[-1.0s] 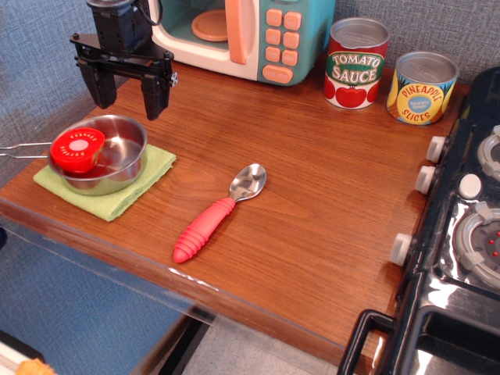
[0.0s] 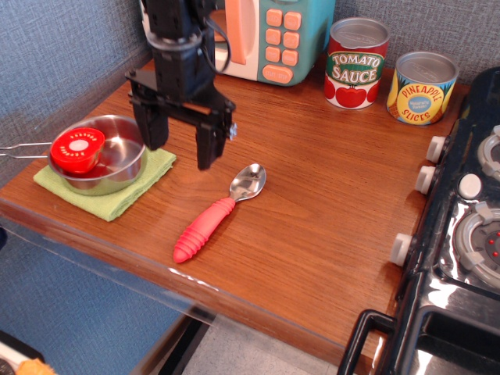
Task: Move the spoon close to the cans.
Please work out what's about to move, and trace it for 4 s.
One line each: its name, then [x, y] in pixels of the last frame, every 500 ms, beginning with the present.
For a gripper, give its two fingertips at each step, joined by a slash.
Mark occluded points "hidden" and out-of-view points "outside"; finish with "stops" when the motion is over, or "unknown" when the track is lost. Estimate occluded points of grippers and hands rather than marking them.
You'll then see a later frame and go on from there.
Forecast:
spoon with red handle: [220, 212] [219, 212] [215, 211] [213, 214] [236, 176] [290, 163] [309, 158] [312, 154] [312, 154]
black robot gripper: [155, 148]/[205, 168] [193, 208]/[235, 225] [209, 207]/[230, 217] [208, 209]/[229, 219] [230, 172]/[253, 181] [283, 162]/[305, 169] [302, 155]/[321, 163] [300, 147]/[327, 157] [291, 124]/[338, 141]

